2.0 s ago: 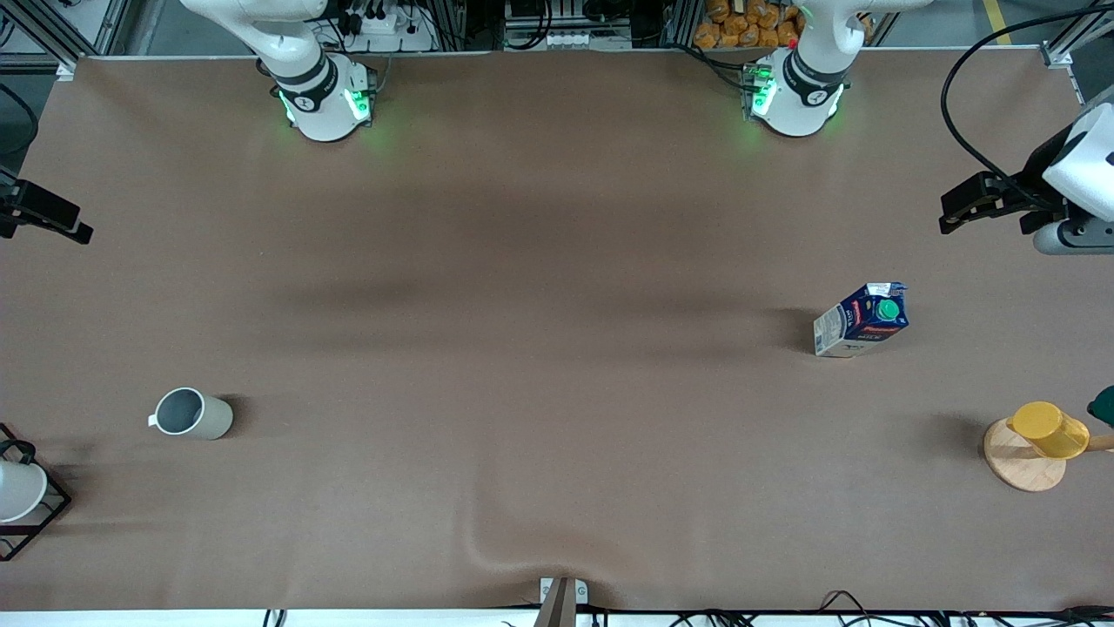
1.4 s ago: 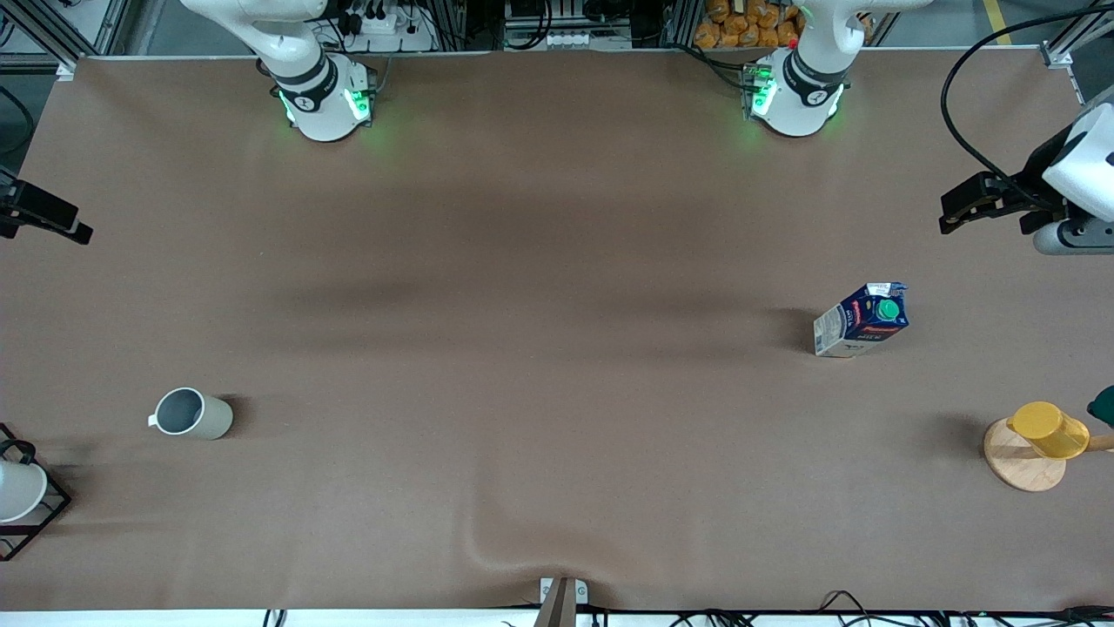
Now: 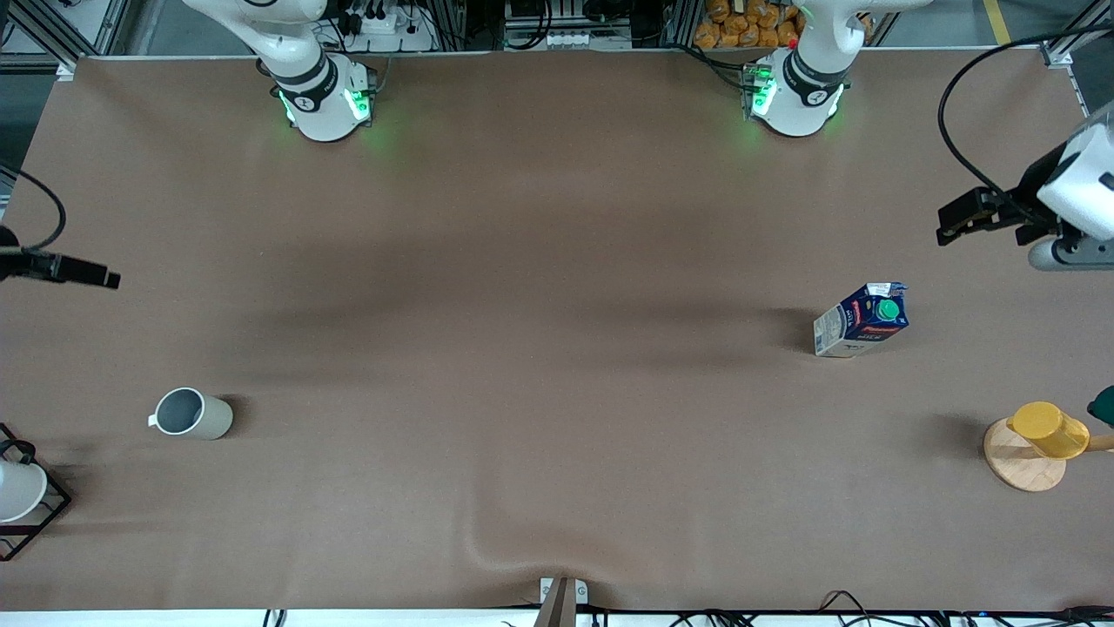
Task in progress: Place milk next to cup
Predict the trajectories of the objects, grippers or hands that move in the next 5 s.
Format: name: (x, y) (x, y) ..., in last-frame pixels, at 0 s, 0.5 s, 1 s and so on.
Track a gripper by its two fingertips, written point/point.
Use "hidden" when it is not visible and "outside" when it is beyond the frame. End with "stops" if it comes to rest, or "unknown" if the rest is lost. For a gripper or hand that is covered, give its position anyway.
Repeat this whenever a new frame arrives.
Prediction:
grey cup: (191, 413) (191, 413) (191, 413) (191, 413) (191, 413) (192, 413) (195, 415) (198, 418) (205, 418) (263, 410) (337, 402)
blue and white milk carton: (860, 320) (860, 320) (860, 320) (860, 320) (860, 320) (860, 320) (860, 320) (860, 320) (862, 321) (882, 317) (894, 313)
robot's left gripper: (942, 240)/(1015, 239) (933, 276)/(1000, 273) (926, 289)/(990, 287) (903, 301)/(963, 298) (880, 306)/(936, 303) (873, 313)/(926, 310) (863, 313)/(915, 311) (856, 313)/(907, 311) (860, 317)/(896, 315) (887, 312)/(916, 311) (906, 309)/(936, 307)
robot's right gripper: (56, 273)/(115, 281) (67, 315)/(124, 322) (89, 368)/(144, 364) (109, 415)/(161, 391) (120, 436)/(162, 395) (141, 451)/(174, 406) (155, 453)/(188, 409) (174, 442)/(187, 425) (185, 441)/(186, 438) (237, 432)/(239, 430) (313, 423)/(315, 421)

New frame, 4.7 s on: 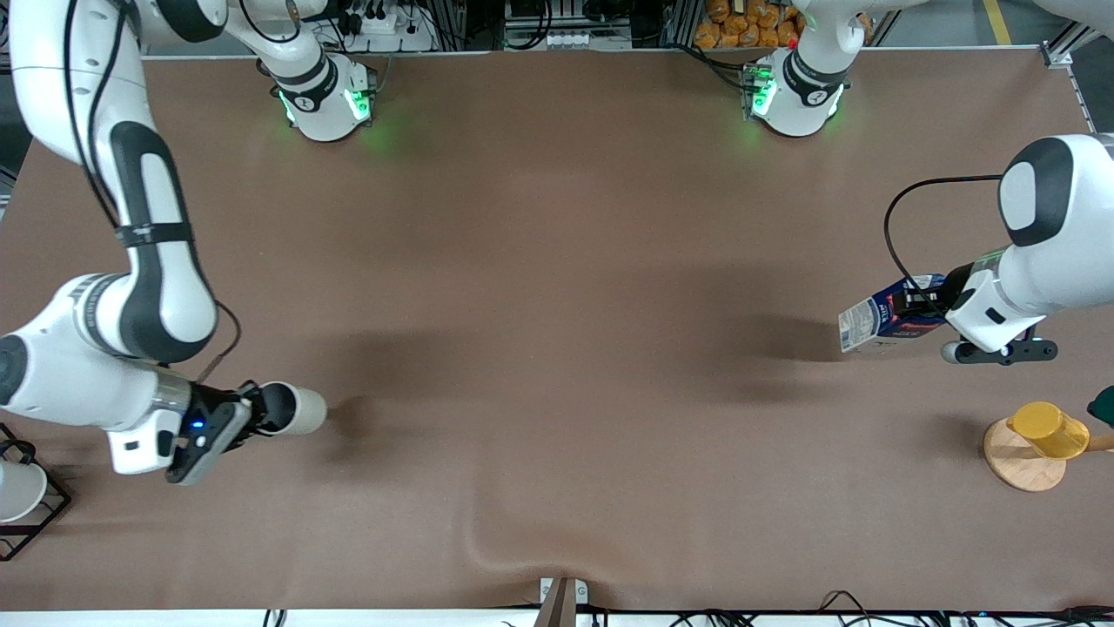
grey cup: (291, 409) (363, 398) (465, 367) (557, 329) (568, 317) (574, 310) stops
blue and white milk carton: (891, 313) (896, 313) (883, 316) (874, 316) (886, 307) (870, 299) (772, 262) (670, 223) (590, 219) (588, 231) (587, 242)
robot's left gripper: (897, 310)/(927, 309) (903, 309)/(934, 307) (894, 309)/(924, 308) (883, 310)/(913, 310) (895, 303)/(926, 303) (887, 293)/(918, 292) (772, 252)/(802, 250) (655, 200)/(684, 197) (579, 204)/(604, 200) (576, 223)/(601, 220) (574, 231)/(598, 228)
robot's right gripper: (268, 430)/(270, 428) (338, 415)/(341, 413) (447, 377)/(450, 376) (541, 333)/(544, 332) (551, 314)/(557, 314) (535, 315)/(580, 314) (430, 330)/(484, 342) (287, 352)/(346, 357) (172, 343)/(233, 344) (73, 326)/(138, 320) (56, 287)/(122, 284)

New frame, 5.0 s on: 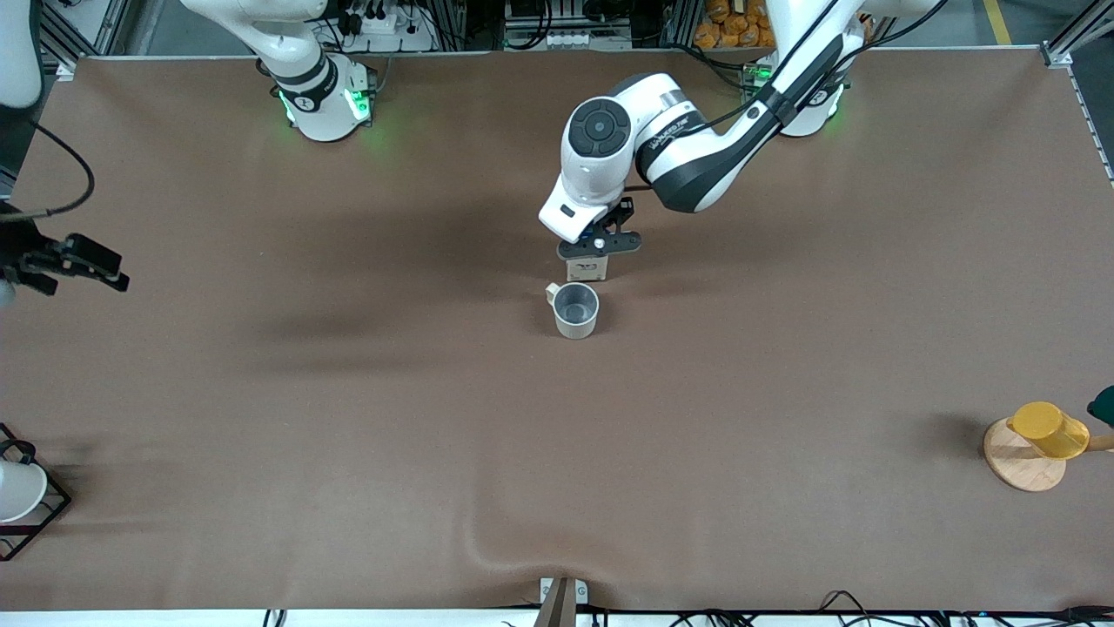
robot's left gripper: (574, 231)/(598, 227) (572, 240)/(596, 237) (567, 238)/(591, 235) (566, 242)/(590, 238) (562, 250)/(606, 243) (573, 242)/(626, 227) (707, 274)/(763, 245) (787, 271)/(844, 237) (882, 237)/(951, 218) (973, 181)/(1052, 176) (984, 166)/(1065, 166)
robot's right gripper: (57, 289)/(123, 285) (38, 249)/(105, 253) (43, 229)/(109, 236) (46, 238)/(113, 244) (51, 230)/(119, 235) (53, 202)/(120, 207) (54, 190)/(121, 193) (45, 193)/(117, 196) stops

